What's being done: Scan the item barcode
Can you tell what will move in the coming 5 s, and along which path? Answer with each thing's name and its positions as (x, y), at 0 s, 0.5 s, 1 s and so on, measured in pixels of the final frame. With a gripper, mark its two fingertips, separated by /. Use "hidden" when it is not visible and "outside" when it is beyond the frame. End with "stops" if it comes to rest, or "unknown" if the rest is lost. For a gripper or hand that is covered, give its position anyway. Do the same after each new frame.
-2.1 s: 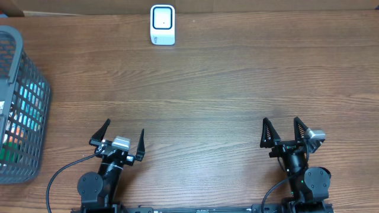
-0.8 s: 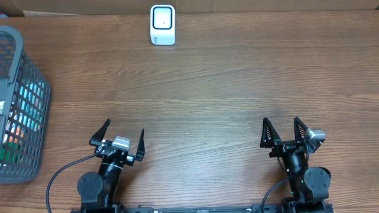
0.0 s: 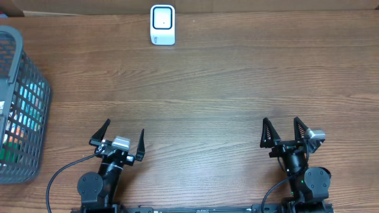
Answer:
left gripper: (109, 119)/(143, 129) (108, 118)/(143, 128) (105, 115)/(141, 124) (103, 102)/(136, 108) (107, 82)/(124, 83) (77, 63)/(93, 75) (54, 49)/(71, 68) outside outside outside outside

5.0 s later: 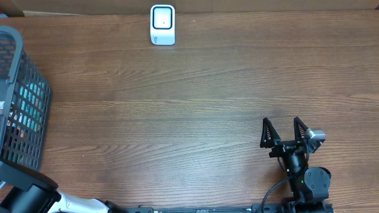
green-lidded jar: hidden hidden hidden hidden hidden hidden (111, 59) (158, 97) (167, 109) stops
left gripper: outside outside outside outside outside outside (105, 48)/(106, 66) (144, 95)/(167, 92) (155, 108)/(176, 107) stops

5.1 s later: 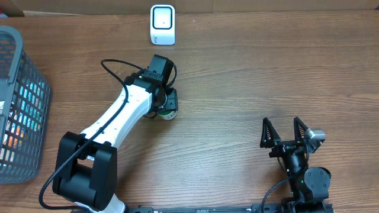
teal tissue pack: (26, 122) (26, 122) hidden hidden (26, 122) (26, 122) (27, 123) (28, 124) (21, 119) (10, 112) hidden
left gripper: (156, 108)/(176, 108) (151, 109)/(180, 109) (100, 64)/(123, 79) (62, 31)/(79, 56) outside outside outside outside outside outside outside

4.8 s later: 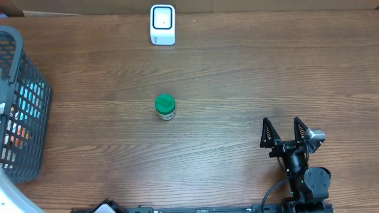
teal tissue pack: hidden hidden hidden (149, 118) (144, 121) stops
left gripper: outside outside outside (146, 105)/(146, 122) (109, 64)/(115, 84) (25, 53)/(36, 71) outside outside outside outside outside

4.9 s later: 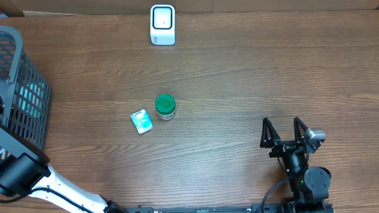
orange tissue pack: hidden hidden (67, 76) hidden hidden (198, 115) stops
left gripper: outside outside (60, 71)/(78, 95) (133, 95)/(150, 99) (185, 112)/(200, 112) (186, 103)/(204, 103) (100, 64)/(118, 78) outside outside outside outside

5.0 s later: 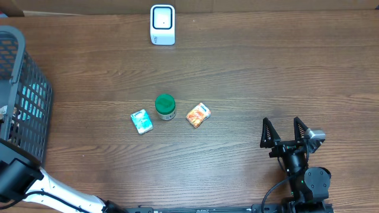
beige and brown snack bag: (10, 134) (10, 133) (2, 112) hidden (71, 66) (111, 105) (112, 111) (112, 118) (112, 122) stops
left gripper: outside outside outside outside (56, 70)/(63, 82) (105, 93)/(111, 103) outside outside outside outside outside

